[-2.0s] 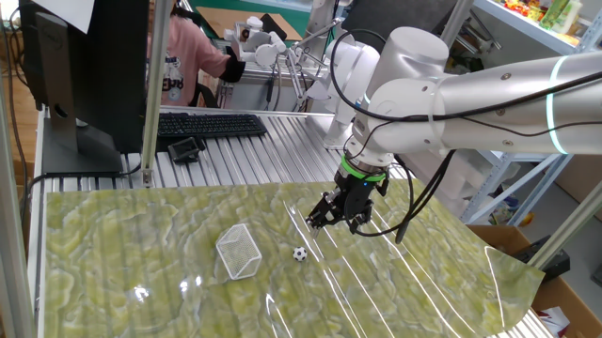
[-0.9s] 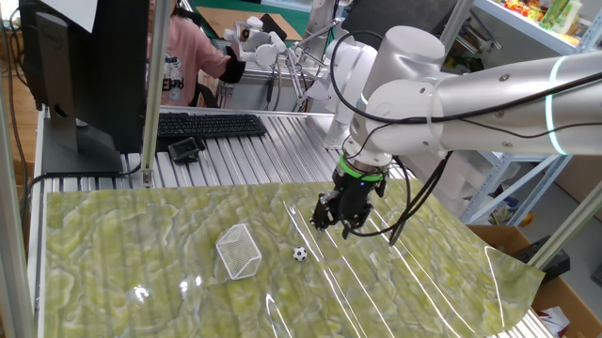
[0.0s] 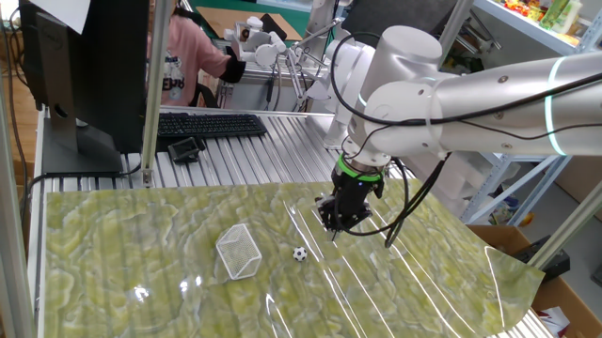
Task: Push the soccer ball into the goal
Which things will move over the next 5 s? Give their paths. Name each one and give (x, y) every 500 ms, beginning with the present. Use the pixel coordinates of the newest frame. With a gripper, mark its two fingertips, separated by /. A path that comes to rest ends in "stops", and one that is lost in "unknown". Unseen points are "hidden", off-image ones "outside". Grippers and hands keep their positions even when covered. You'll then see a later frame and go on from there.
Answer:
gripper: (329, 240)/(329, 240) (329, 240)/(329, 240) (329, 240)/(329, 240) (329, 241)/(329, 241) (328, 241)/(328, 241) (324, 243)/(324, 243) (323, 234)/(323, 234) (324, 229)/(324, 229) (321, 223)/(321, 223) (328, 225)/(328, 225) (334, 227)/(334, 227)

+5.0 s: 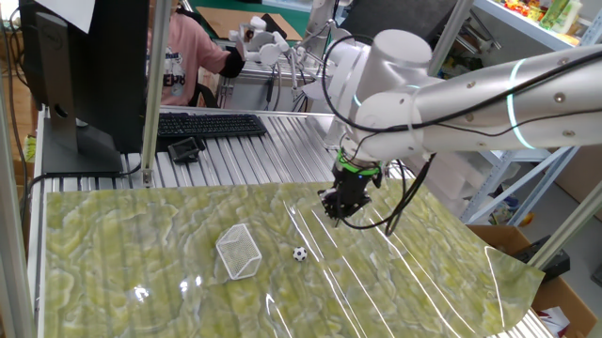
gripper: (333, 227)/(333, 227) (332, 230)/(332, 230) (328, 236)/(328, 236) (326, 238)/(326, 238) (326, 240)/(326, 240) (325, 243)/(325, 243) (326, 236)/(326, 236) (325, 239)/(325, 239) (324, 243)/(324, 243) stops

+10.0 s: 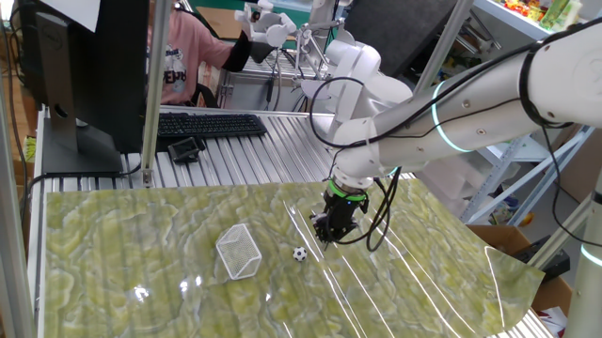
small black and white soccer ball: (300, 253) (300, 253) (300, 253) (300, 253) (300, 253) (295, 256) (292, 265) (287, 271) (293, 276) stops
gripper: (323, 250)/(323, 250) (320, 251)/(320, 251) (317, 252)/(317, 252) (312, 252)/(312, 252) (309, 253)/(309, 253) (304, 253)/(304, 253) (300, 256)/(300, 256) (299, 258)/(299, 258) (298, 259)/(298, 259) (298, 264)/(298, 264) (302, 263)/(302, 263)

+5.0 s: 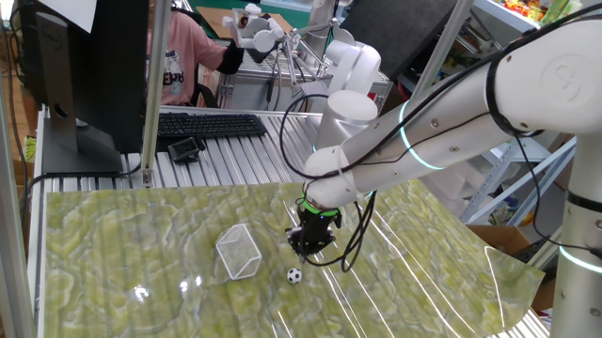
gripper: (302, 263)/(302, 263) (303, 270)/(303, 270) (306, 271)/(306, 271) (306, 276)/(306, 276) (306, 280)/(306, 280) (306, 280)/(306, 280) (305, 280)/(305, 280) (302, 281)/(302, 281) (300, 281)/(300, 281) (300, 281)/(300, 281) (307, 280)/(307, 280)

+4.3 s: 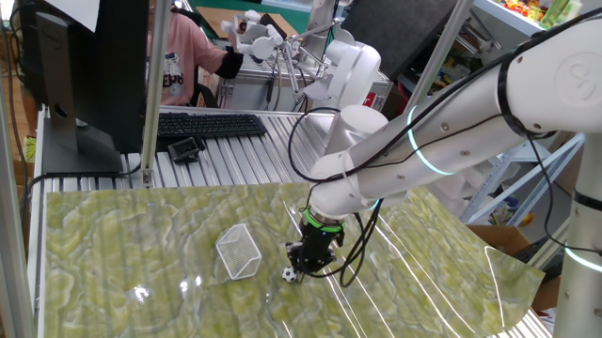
gripper: (300, 281)/(300, 281) (304, 280)/(304, 280) (308, 279)/(308, 279) (308, 289)/(308, 289) (305, 293)/(305, 293) (301, 293)/(301, 293) (300, 288)/(300, 288) (299, 286)/(299, 286) (295, 286)/(295, 286) (286, 282)/(286, 282) (284, 280)/(284, 280)

